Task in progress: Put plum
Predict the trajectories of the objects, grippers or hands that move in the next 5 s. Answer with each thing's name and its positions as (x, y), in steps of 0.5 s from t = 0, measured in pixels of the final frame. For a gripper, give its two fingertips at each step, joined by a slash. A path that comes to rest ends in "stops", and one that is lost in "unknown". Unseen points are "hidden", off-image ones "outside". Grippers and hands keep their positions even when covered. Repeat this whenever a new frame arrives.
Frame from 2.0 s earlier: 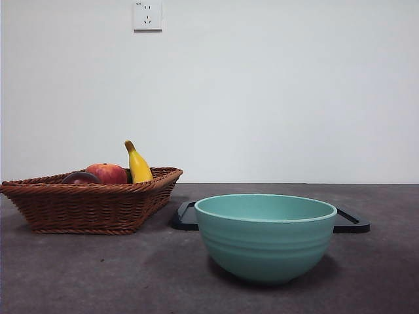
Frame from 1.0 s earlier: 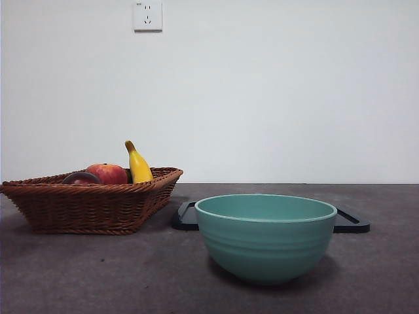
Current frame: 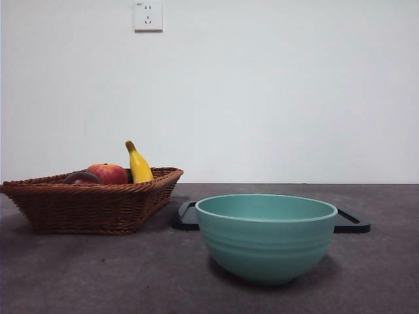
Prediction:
dark red plum: (81, 193) (81, 193) (81, 193) (81, 193) (81, 193) (86, 186) (192, 77) (254, 194) (263, 228) stops
left gripper: outside outside (8, 67)/(57, 28) (51, 137)/(101, 124) (56, 181)/(104, 175) (68, 184)/(109, 185) (168, 87)/(219, 74) (230, 192)/(284, 202) (244, 226)/(290, 234) (261, 178)/(315, 176) (163, 34)/(207, 8)

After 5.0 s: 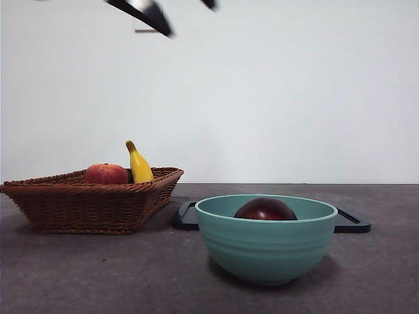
dark red plum: (264, 230) (264, 230) (264, 230) (264, 230) (264, 230) (264, 230) (264, 230) (263, 226) (258, 218) (261, 180) (269, 147)
teal bowl: (265, 237) (265, 237) (265, 237) (265, 237) (265, 237) (265, 237) (265, 237) (263, 234) (258, 227) (260, 187) (269, 154)
left gripper: (171, 35)/(215, 9) (11, 8)/(46, 14) (27, 52)/(2, 70) stops
right gripper: outside outside outside outside (336, 86)/(384, 118) (304, 161)/(347, 175) (291, 202)/(323, 205) (291, 213)/(310, 211) (292, 206)/(303, 206) (294, 169)/(302, 170) (300, 140)/(307, 141)

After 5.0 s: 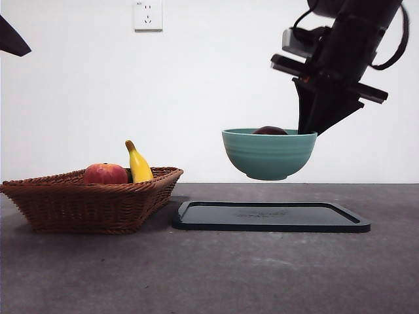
dark red plum: (270, 147) (266, 172) (262, 192) stops
teal bowl: (269, 154) (263, 177) (262, 197) stops
left gripper: (28, 53)/(0, 72) (28, 53)/(0, 72) (28, 53)/(0, 72) (28, 53)/(0, 72) (28, 53)/(0, 72) (28, 53)/(0, 72) (28, 53)/(0, 72) (28, 53)/(0, 72) (28, 53)/(0, 72) (29, 53)/(2, 70) (87, 31)/(112, 2)
right gripper: (301, 139)/(307, 141) (292, 164)/(298, 165) (290, 186)/(296, 187) (286, 186)/(297, 190) (285, 151)/(303, 155) (302, 64)/(320, 71) (325, 2)/(341, 13) (380, 20)/(397, 40) (398, 10)/(412, 31) (395, 7)/(410, 29) (396, 6)/(410, 29)

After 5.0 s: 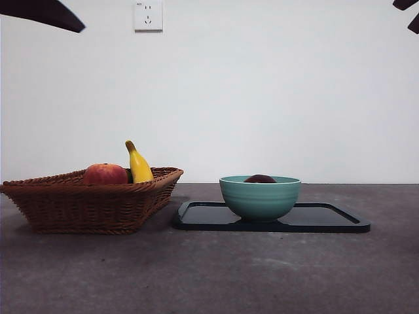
dark red plum: (261, 192) (261, 192) (261, 192) (261, 192) (262, 192) (266, 182) (242, 108) (132, 15) (83, 64) (81, 163) (87, 191)
left gripper: (83, 29)/(108, 0) (168, 69)/(202, 42) (224, 118)/(263, 102) (240, 166)/(280, 161) (248, 183)/(285, 184) (252, 175)/(286, 178) (227, 105)/(260, 100) (112, 8)/(152, 3) (62, 54)/(106, 56) (65, 149)/(103, 154) (75, 178)/(110, 181)

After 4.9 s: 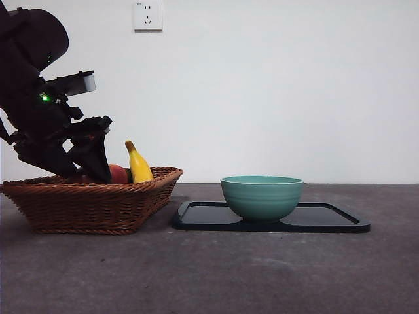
left gripper: (75, 179)/(109, 183) (77, 168)/(114, 165) (68, 77)/(103, 58) (39, 39)/(67, 0) (34, 39)/(61, 0) stops
right gripper: outside outside outside outside outside (336, 24)/(365, 45) (311, 57)/(338, 71) (290, 107)/(315, 117) (285, 164)/(310, 171) (290, 178)/(303, 182) (292, 187)/(298, 188)

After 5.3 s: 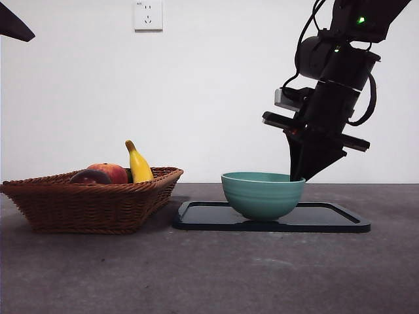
teal bowl: (263, 196) (270, 130) (277, 67) (274, 102) (268, 192) (268, 231) (266, 242) stops
left gripper: (33, 39)/(59, 0) (33, 39)/(59, 0) (33, 39)/(59, 0) (33, 39)/(59, 0) (33, 39)/(59, 0) (33, 39)/(59, 0) (33, 39)/(59, 0) (33, 39)/(59, 0) (32, 39)/(58, 0) (34, 30)/(53, 2) (40, 12)/(44, 5)
right gripper: (292, 185)/(298, 186) (301, 119)/(308, 121) (312, 54)/(320, 56) (310, 86)/(320, 89) (303, 173)/(314, 175) (304, 208)/(314, 209) (294, 217)/(324, 217) (304, 96)/(332, 107) (379, 8)/(400, 37) (405, 7)/(418, 36) outside

